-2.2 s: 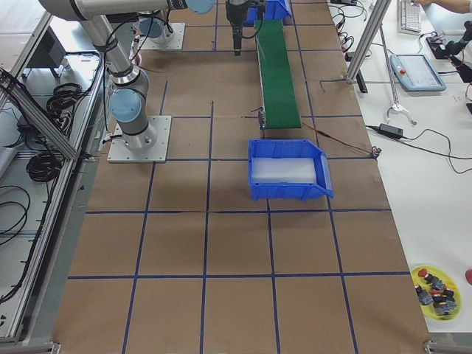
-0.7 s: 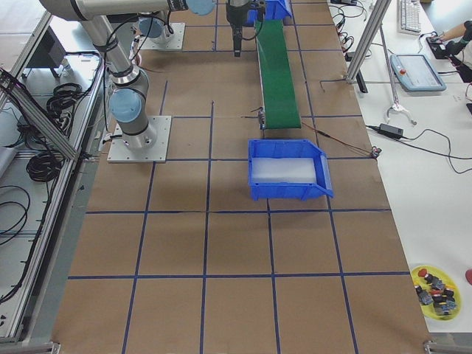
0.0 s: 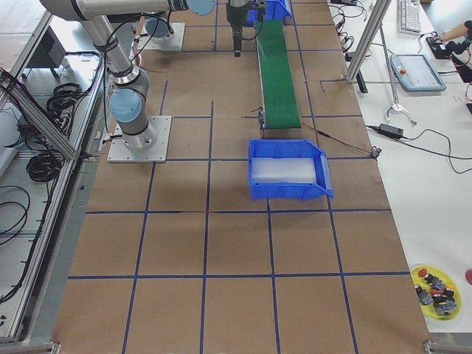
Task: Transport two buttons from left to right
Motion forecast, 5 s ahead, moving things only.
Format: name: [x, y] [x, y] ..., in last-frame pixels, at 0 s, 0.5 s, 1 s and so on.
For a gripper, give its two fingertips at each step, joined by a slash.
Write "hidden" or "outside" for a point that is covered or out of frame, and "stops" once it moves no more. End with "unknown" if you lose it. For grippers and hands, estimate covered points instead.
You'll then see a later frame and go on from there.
robot's left gripper: outside outside outside outside outside [252, 0]/[253, 7] [250, 5]/[251, 12] [249, 8]/[250, 15] [250, 10]/[250, 14] [251, 4]/[251, 8] outside

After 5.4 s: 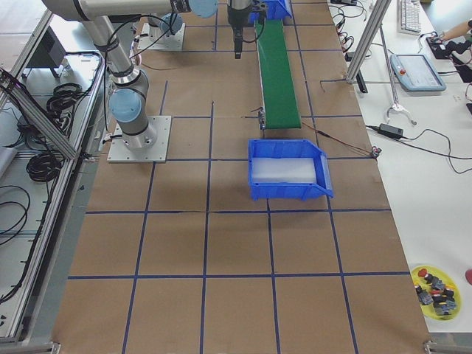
yellow-capped push button: hidden hidden hidden [272, 10] [271, 18] [271, 25] [271, 30] [271, 32] [271, 34] [272, 36] [272, 39]
robot's left gripper: outside outside [273, 1]/[273, 5] [271, 14]/[272, 17] [270, 23]/[271, 27] [270, 27]/[271, 31] [271, 20]/[274, 28] [270, 5]/[273, 13] outside outside outside

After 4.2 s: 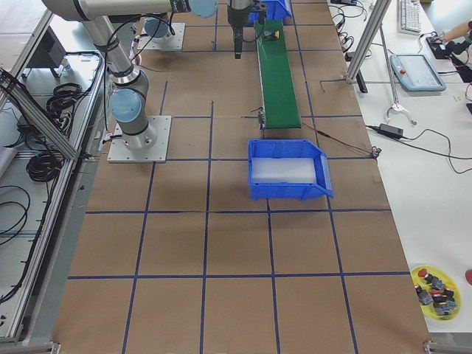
yellow-capped push button: [271, 35] [272, 37] [272, 40] [272, 42] [273, 44] [273, 47] [273, 50] [274, 52] [274, 55] [275, 57] [275, 60]
robot's left gripper: outside outside outside outside outside outside/[267, 6] [268, 5]/[268, 12] [268, 7]/[268, 13] [267, 8]/[268, 11] outside/[267, 1] outside

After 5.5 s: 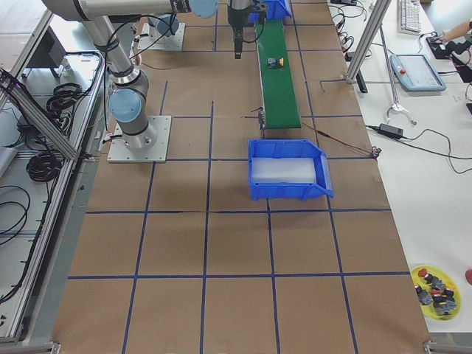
yellow-capped push button: [275, 63] [276, 66] [277, 69] [277, 72] [277, 75] [277, 79] [278, 82] [278, 85] [279, 88] [280, 91] [281, 94]
robot's left gripper: outside outside [273, 4]/[274, 7] [273, 13]/[273, 15] [274, 22]/[274, 25] [276, 25]/[276, 28] [274, 23]/[275, 29] [274, 15]/[275, 23] [268, 2]/[270, 10] outside/[260, 3] outside
robot's right gripper: [238, 44]/[238, 58] [240, 47]/[240, 62] [261, 54]/[261, 68] [277, 60]/[278, 75] [281, 65]/[281, 81] [281, 71]/[281, 87] [279, 74]/[279, 89] [279, 80]/[279, 95] [281, 80]/[281, 95] [279, 85]/[279, 100] [278, 92]/[278, 105]

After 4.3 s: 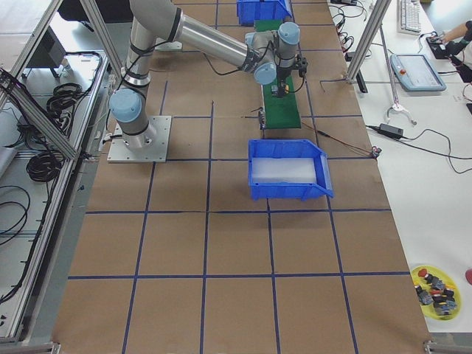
yellow-capped push button: [280, 90] [281, 93] [282, 99] [287, 109] [292, 119] [291, 137] [285, 156] [277, 163] [269, 170] stops
red-capped push button: hidden hidden hidden hidden hidden hidden [275, 51] [276, 54] [276, 56] [277, 59] [278, 62]
robot's left gripper: outside/[263, 5] outside stops
robot's right gripper: [280, 83]/[279, 97] [278, 91]/[278, 104] [277, 96]/[277, 103] [281, 95]/[281, 102] [289, 111]/[290, 118] [288, 140]/[290, 149] [278, 157]/[280, 166] [268, 164]/[270, 173] [264, 170]/[266, 178] [263, 171]/[265, 180] [264, 166]/[267, 181]

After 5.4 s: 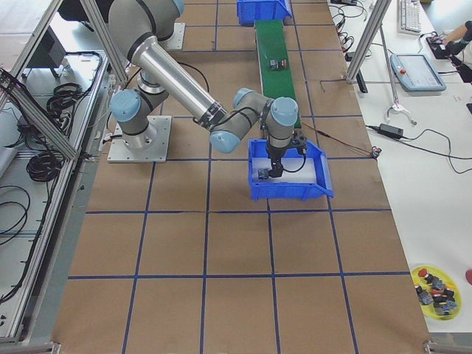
red-capped push button: [278, 64] [278, 67] [279, 70] [279, 73] [280, 76] [280, 80] [281, 83] [282, 86] [282, 90] [283, 93] [284, 96]
robot's right gripper: [270, 160]/[274, 178] [282, 139]/[286, 157] [279, 98]/[278, 116] [277, 67]/[277, 82] [282, 60]/[284, 75] [283, 69]/[285, 83] [283, 76]/[284, 90] [284, 79]/[284, 94] [286, 83]/[285, 98] [284, 85]/[284, 99] [282, 90]/[281, 104]

